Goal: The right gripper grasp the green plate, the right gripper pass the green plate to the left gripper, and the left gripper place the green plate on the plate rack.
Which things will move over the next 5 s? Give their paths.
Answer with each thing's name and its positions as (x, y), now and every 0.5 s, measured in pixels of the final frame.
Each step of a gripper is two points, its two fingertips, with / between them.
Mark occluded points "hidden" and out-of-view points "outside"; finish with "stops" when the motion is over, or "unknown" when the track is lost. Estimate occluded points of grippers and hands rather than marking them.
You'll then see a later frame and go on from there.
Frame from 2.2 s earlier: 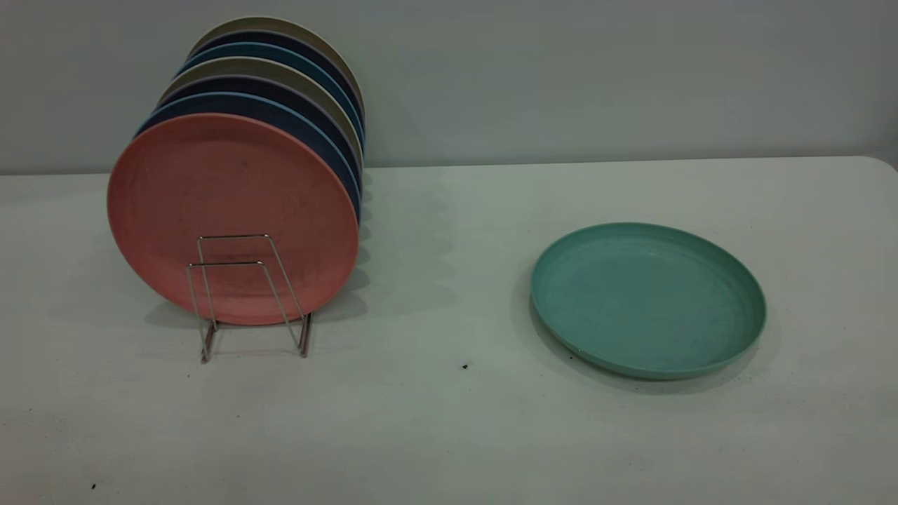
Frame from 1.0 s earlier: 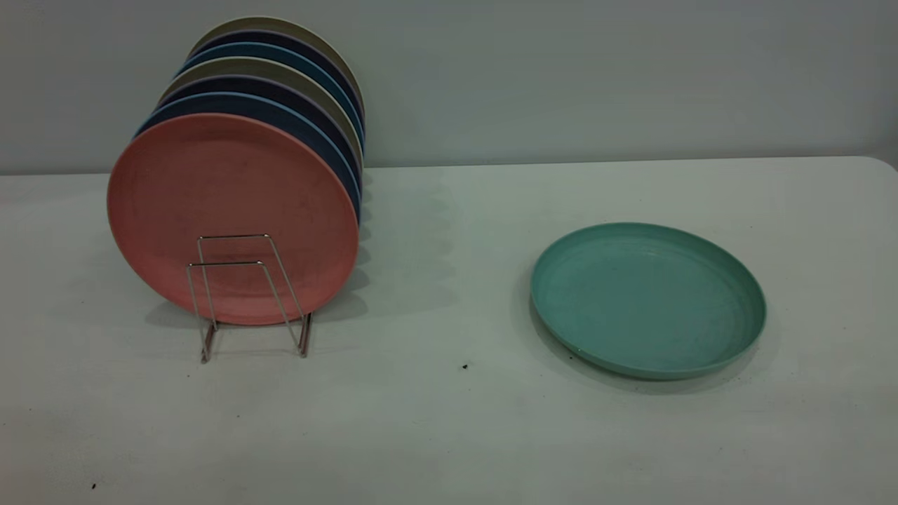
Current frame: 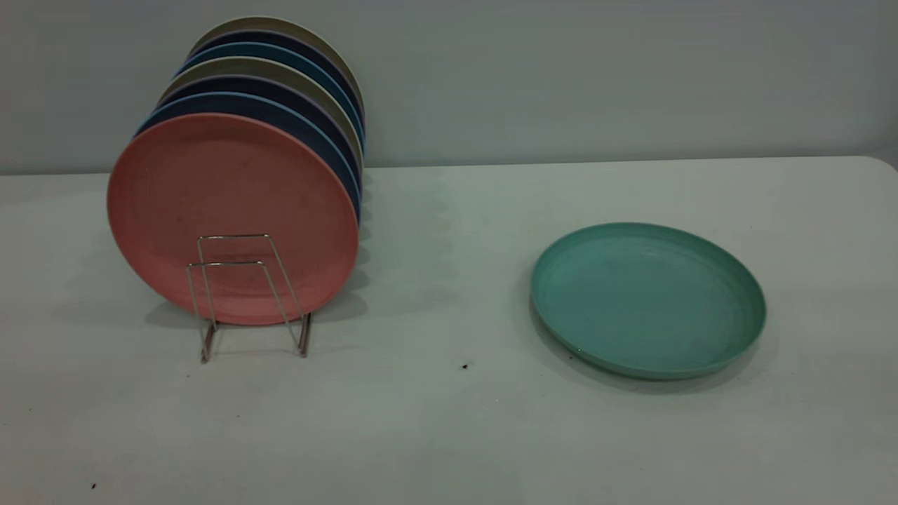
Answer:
green plate: (648, 299) (648, 299) (648, 299) (648, 299) (646, 298) (631, 295) (570, 287) (485, 278) (457, 254) (372, 183) (244, 119)
robot's left gripper: outside outside (163, 125)/(217, 120) (350, 244)/(405, 245) (363, 257)/(419, 257) (363, 256)/(419, 256) (369, 249)/(426, 242) (375, 257)/(422, 250) (400, 238)/(413, 235) (330, 152)/(340, 155) (192, 6)/(194, 20)
robot's right gripper: outside outside (769, 222)/(825, 238) (757, 256)/(804, 280) (733, 293)/(769, 320) (710, 312)/(728, 328) (665, 306)/(666, 307) (571, 276)/(572, 277) (553, 265)/(562, 274) outside/(659, 10) outside

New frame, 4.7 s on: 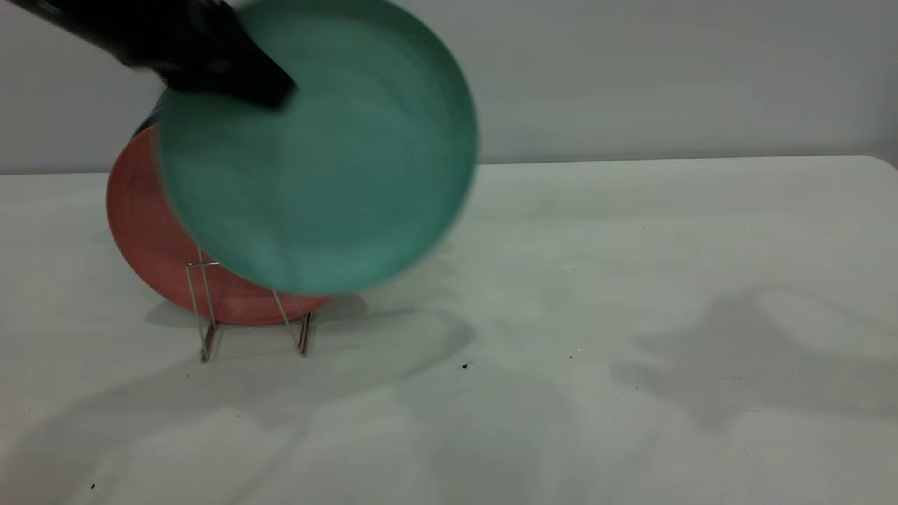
green plate: (317, 143) (192, 102) (190, 130) (188, 158) (185, 187) (212, 229) (222, 243) stops
robot's left gripper: (269, 78)/(276, 84) (167, 22)/(167, 37) (131, 39)/(128, 55) (158, 78)/(155, 93) (180, 115)/(178, 129) (183, 107)/(178, 146) (171, 71)/(171, 112) outside outside outside outside

